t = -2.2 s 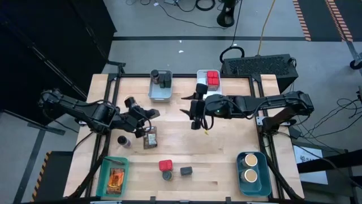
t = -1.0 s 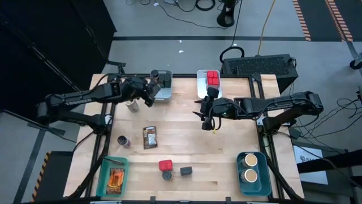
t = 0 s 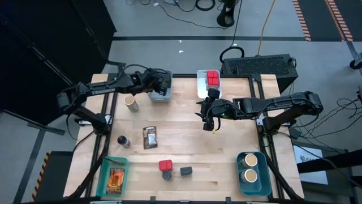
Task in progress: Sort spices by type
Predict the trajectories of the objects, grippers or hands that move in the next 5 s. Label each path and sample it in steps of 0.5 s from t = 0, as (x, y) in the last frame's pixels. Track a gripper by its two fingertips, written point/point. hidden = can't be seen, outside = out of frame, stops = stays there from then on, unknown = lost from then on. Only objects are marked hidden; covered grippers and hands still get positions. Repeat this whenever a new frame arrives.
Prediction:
black-lidded rectangular spice tin: (161, 87) (164, 88) (165, 89) (166, 90) (167, 91) (168, 92) (169, 92) stops

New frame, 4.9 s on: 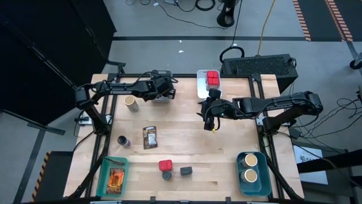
black-lidded rectangular spice tin: (170, 93) (170, 93) (171, 95) (170, 95) (164, 94) (161, 93) (162, 92) (164, 92) (166, 92) stops
robot's left gripper: (161, 88)/(166, 89) (161, 88)/(166, 89) (162, 88)/(166, 89) (161, 87)/(167, 89) (160, 84)/(166, 87) (154, 89)/(154, 89) (155, 92)/(155, 92) (159, 94)/(159, 94) (161, 92)/(161, 92) (162, 93)/(162, 93) (163, 94)/(163, 94)

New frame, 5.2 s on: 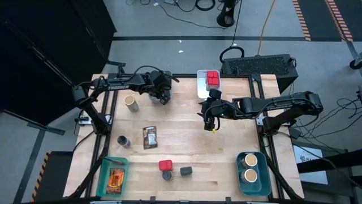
robot's left gripper: (162, 93)/(162, 93) (162, 99)/(162, 99) (157, 128)/(157, 128) (153, 131)/(153, 131) (153, 130)/(153, 130) (151, 115)/(151, 115) (138, 108)/(138, 109) (141, 112)/(141, 112) (148, 127)/(148, 127) (150, 138)/(150, 138) (149, 137)/(150, 142)
robot's right gripper: (197, 112)/(199, 104) (194, 116)/(196, 108) (189, 130)/(191, 121) (196, 141)/(198, 133) (198, 149)/(200, 140) (188, 153)/(187, 144) (192, 140)/(192, 131) (200, 120)/(202, 112) (199, 121)/(200, 113) (202, 115)/(204, 107) (202, 116)/(204, 108)

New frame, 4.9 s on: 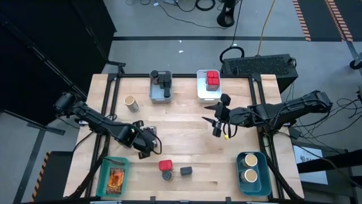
brown spice pouch with white label: (150, 138) (150, 138) (151, 138) (150, 141) (147, 146) (144, 151) (114, 173) (114, 177) (114, 179) (114, 181) (114, 182)
robot's left gripper: (149, 138)/(150, 141) (148, 136)/(150, 147) (149, 138)/(150, 148) (150, 141)/(150, 143) (151, 140)/(152, 141) (140, 154)/(140, 156) (106, 176)/(106, 177) (106, 177)/(107, 179) (106, 173)/(107, 178) (112, 172)/(113, 178) (135, 155)/(136, 161)
robot's right gripper: (202, 116)/(204, 108) (202, 116)/(205, 108) (203, 117)/(205, 109) (203, 117)/(205, 109) (203, 117)/(206, 109) (203, 119)/(206, 111) (204, 124)/(206, 116) (202, 128)/(204, 120) (202, 128)/(204, 120) (200, 128)/(202, 119) (195, 132)/(197, 123)

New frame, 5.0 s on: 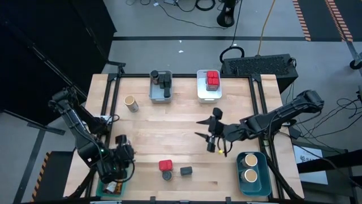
round spice jar with dark lid: (167, 175) (167, 175) (167, 175) (167, 175) (167, 175) (167, 175) (167, 174) (167, 175) (167, 163) (163, 125) (158, 89)
robot's left gripper: (135, 155)/(136, 161) (142, 142)/(143, 148) (143, 137)/(144, 144) (143, 137)/(145, 143) (143, 136)/(145, 143) (143, 136)/(145, 142) (143, 136)/(145, 142) (143, 136)/(145, 142) (143, 135)/(145, 141) (142, 132)/(144, 138) (136, 124)/(139, 130)
robot's right gripper: (195, 132)/(197, 123) (178, 160)/(178, 150) (171, 173)/(171, 160) (166, 180)/(166, 164) (165, 184)/(165, 168) (166, 183)/(166, 168) (166, 179)/(166, 168) (166, 179)/(166, 171) (165, 171)/(165, 163) (163, 125)/(163, 118) (158, 86)/(161, 80)

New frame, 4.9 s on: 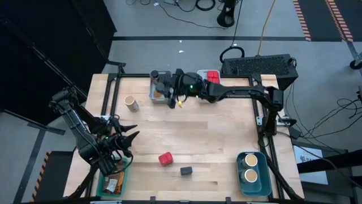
robot's right gripper: (158, 89)/(161, 83) (153, 84)/(155, 78) (152, 83)/(154, 78) (153, 83)/(155, 78) (152, 84)/(155, 79) (151, 85)/(154, 80) (152, 86)/(155, 81) (151, 86)/(155, 80) (150, 84)/(154, 78) (161, 77)/(162, 75) (161, 92)/(161, 91)

